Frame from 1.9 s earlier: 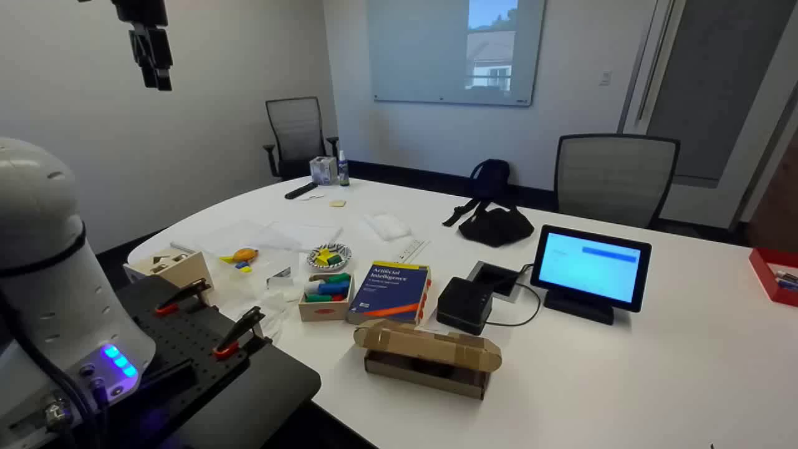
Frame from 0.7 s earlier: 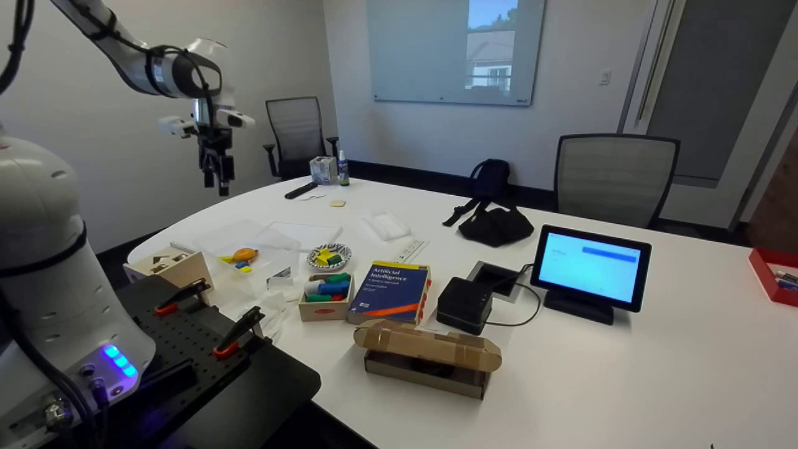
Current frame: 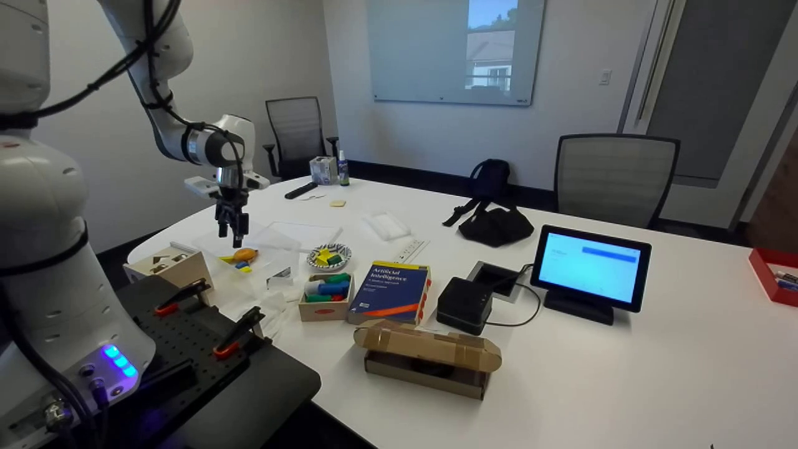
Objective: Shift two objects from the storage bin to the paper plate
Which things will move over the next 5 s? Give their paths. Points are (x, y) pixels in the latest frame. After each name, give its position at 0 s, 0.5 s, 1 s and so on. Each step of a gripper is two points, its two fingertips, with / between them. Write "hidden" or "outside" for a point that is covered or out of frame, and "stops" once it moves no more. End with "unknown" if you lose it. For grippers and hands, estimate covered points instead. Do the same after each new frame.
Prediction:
yellow block: (246, 269) (246, 269) (246, 269) (246, 269) (246, 269) (244, 266) (251, 252) (274, 230) (299, 221) (316, 237) (325, 249)
gripper: (238, 247)/(224, 237) (241, 263)/(227, 253) (238, 275)/(223, 266) (244, 281)/(232, 274) (240, 280)/(234, 276) (238, 277)/(233, 274) (239, 255)/(234, 252) (265, 234)/(260, 231) (295, 224)/(292, 221) (311, 244)/(309, 240) (321, 253)/(319, 248)

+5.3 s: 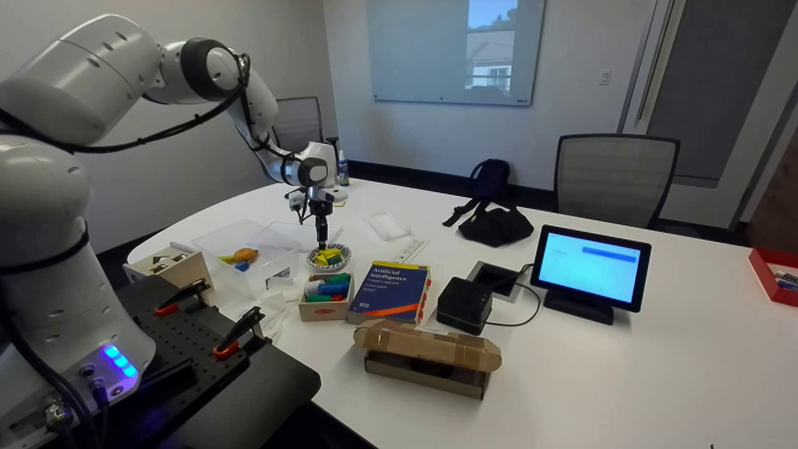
orange oval toy: (246, 254) (246, 254) (246, 254) (246, 254) (246, 254) (246, 255) (246, 256) (247, 252) (255, 235) (271, 222) (308, 227)
gripper: (323, 249)/(320, 242) (300, 228)/(294, 218) (253, 217)/(244, 207) (241, 239)/(231, 229) (249, 256)/(240, 247) (253, 257)/(243, 248) (251, 259)/(243, 251) (251, 258)/(243, 250) (246, 244)/(238, 237) (278, 224)/(272, 216) (314, 232)/(311, 222)

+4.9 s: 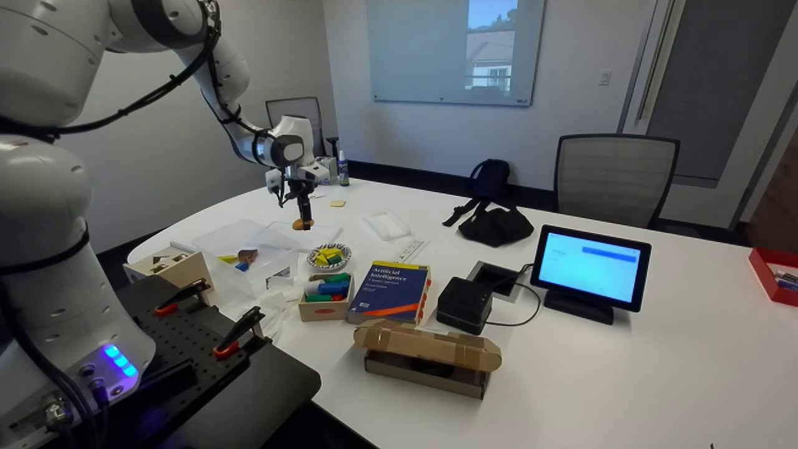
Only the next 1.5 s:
orange oval toy: (303, 224) (323, 235) (327, 246) (328, 251)
gripper: (307, 229)/(304, 220) (327, 240)/(326, 230) (323, 244)/(322, 232) (310, 225)/(308, 215)

